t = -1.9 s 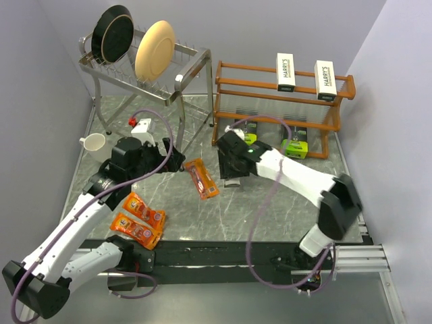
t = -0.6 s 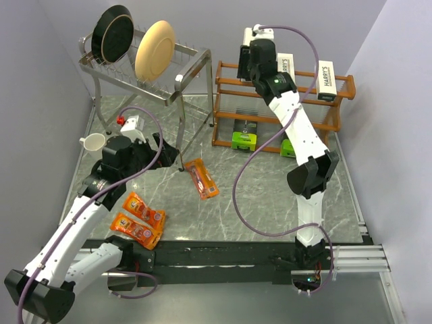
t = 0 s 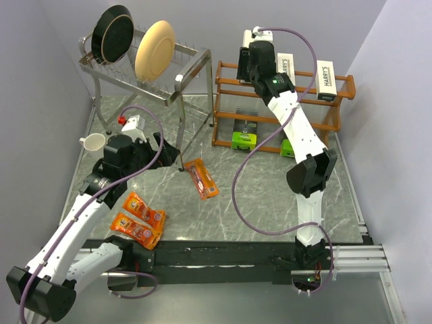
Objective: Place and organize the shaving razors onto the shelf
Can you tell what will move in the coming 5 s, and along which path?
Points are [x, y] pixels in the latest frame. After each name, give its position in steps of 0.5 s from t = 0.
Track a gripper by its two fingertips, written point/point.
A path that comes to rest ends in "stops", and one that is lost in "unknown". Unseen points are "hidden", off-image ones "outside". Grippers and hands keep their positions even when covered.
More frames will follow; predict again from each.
white Harry's razor box: [248, 56] [248, 58] [248, 65] [248, 72] stops
robot's left gripper: [158, 152]/[179, 150] [159, 153]/[179, 151] [159, 154]/[179, 151] [158, 154]/[178, 151] [158, 154]/[178, 152] [150, 165]/[167, 185] [135, 164]/[158, 172] [122, 158]/[148, 161] [120, 155]/[145, 157] [145, 155]/[165, 163] [149, 161]/[170, 167]
robot's right gripper: [241, 70]/[254, 70] [241, 71]/[255, 71] [242, 74]/[255, 73] [240, 73]/[259, 73] [236, 61]/[261, 61] [235, 135]/[257, 123] [204, 196]/[219, 183] [192, 195]/[206, 185] [203, 190]/[209, 186] [219, 178]/[229, 173] [199, 187]/[212, 179]

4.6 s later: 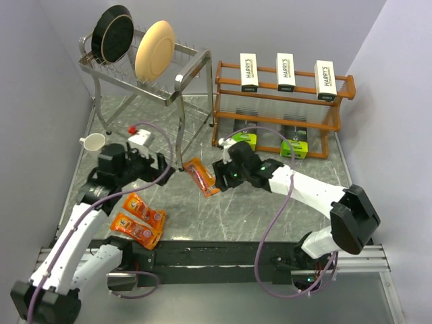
orange and clear razor pack: [203, 177] [204, 177] [205, 177] hidden hidden hidden hidden [300, 113] stops
robot's left gripper: [154, 160]/[174, 169] [145, 161]/[166, 166] [140, 160]/[162, 164] [143, 155]/[165, 159] [151, 147]/[172, 151] [151, 146]/[172, 150] [151, 146]/[172, 150] [151, 146]/[172, 150] [151, 147]/[171, 150] [151, 149]/[171, 153] [135, 159]/[158, 165]
robot's right gripper: [215, 186]/[227, 179] [200, 187]/[213, 179] [209, 187]/[209, 187] [245, 161]/[245, 161] [301, 151]/[301, 151] [306, 134]/[306, 134] [305, 125]/[305, 125] [302, 127]/[303, 127] [299, 121]/[308, 121] [299, 127]/[310, 127] [238, 177]/[253, 166]

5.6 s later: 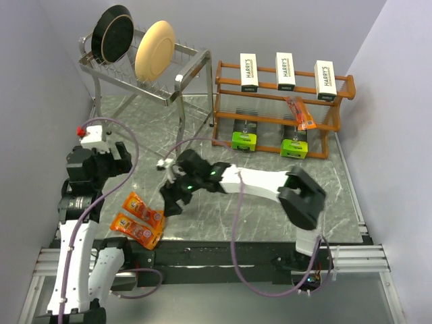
orange razor pack: [144, 210] [140, 209] [138, 208] [138, 210] [137, 210] [142, 207] [182, 175] [227, 145] [256, 135] [254, 127] [255, 120]
robot's left gripper: [103, 157]/[130, 154] [95, 157]/[122, 152] [97, 158]/[123, 153] [99, 158]/[125, 153] [97, 160]/[123, 154] [97, 160]/[123, 154] [105, 155]/[129, 152] [151, 150]/[170, 159] [205, 166]/[217, 186] [216, 166]/[227, 183] [217, 165]/[229, 183]
robot's right gripper: [164, 215]/[172, 201] [152, 226]/[161, 214] [149, 214]/[159, 203] [146, 207]/[154, 194] [152, 217]/[156, 211] [151, 214]/[151, 214] [177, 179]/[177, 179] [237, 148]/[237, 148] [257, 141]/[257, 141] [258, 123]/[258, 123] [259, 116]/[259, 116]

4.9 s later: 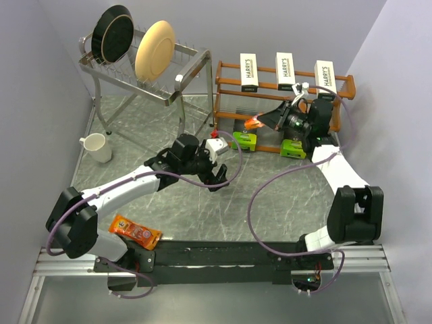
orange razor pack: [254, 122] [259, 112] [262, 113] [261, 112] [262, 111] [267, 109] stops
robot's left gripper: [217, 165]/[229, 183] [219, 167]/[230, 185] [218, 167]/[230, 184] [219, 168]/[231, 185] [219, 168]/[231, 185] [220, 167]/[232, 185] [221, 168]/[233, 186] [192, 153]/[207, 171] [125, 135]/[151, 139] [97, 133]/[125, 133] [96, 136]/[125, 135]
robot's right gripper: [258, 117]/[258, 117] [257, 114]/[257, 114] [263, 119]/[263, 119] [264, 122]/[264, 122] [267, 119]/[267, 119] [271, 117]/[271, 117] [268, 115]/[275, 121] [264, 134]/[276, 138] [179, 204]/[186, 191] [146, 235]/[153, 221] [140, 246]/[146, 235]

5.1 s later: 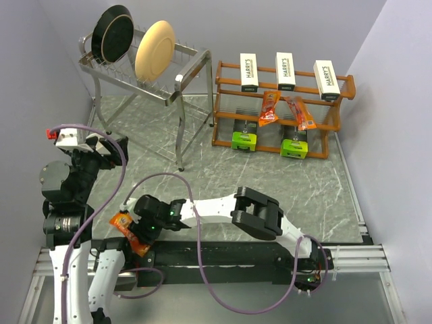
orange razor pack: [131, 234] [152, 228] [200, 157] [223, 128] [232, 113] [234, 107] stops
robot's left gripper: [97, 136]/[126, 136] [105, 135]/[131, 135] [123, 129]/[147, 134] [135, 130]/[157, 138] [138, 131]/[159, 139] [139, 132]/[160, 140] [139, 132]/[160, 140] [139, 130]/[161, 139] [142, 131]/[163, 139] [148, 131]/[167, 141] [148, 131]/[168, 141]
robot's right gripper: [142, 242]/[146, 234] [152, 233]/[152, 233] [201, 167]/[201, 167] [234, 135]/[234, 135] [232, 120]/[233, 119] [236, 116]/[238, 114] [235, 115]/[241, 111] [236, 119]/[251, 109] [242, 121]/[257, 111] [250, 77]/[269, 71] [251, 71]/[270, 70]

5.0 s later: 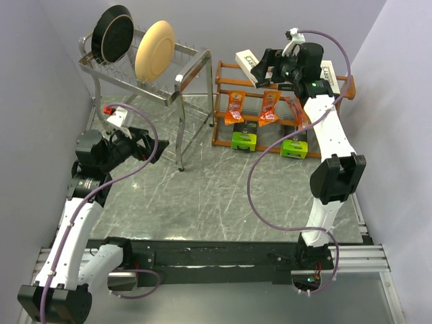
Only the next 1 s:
robot's right gripper: [251, 71]/[270, 70] [251, 72]/[269, 72] [241, 79]/[259, 78]

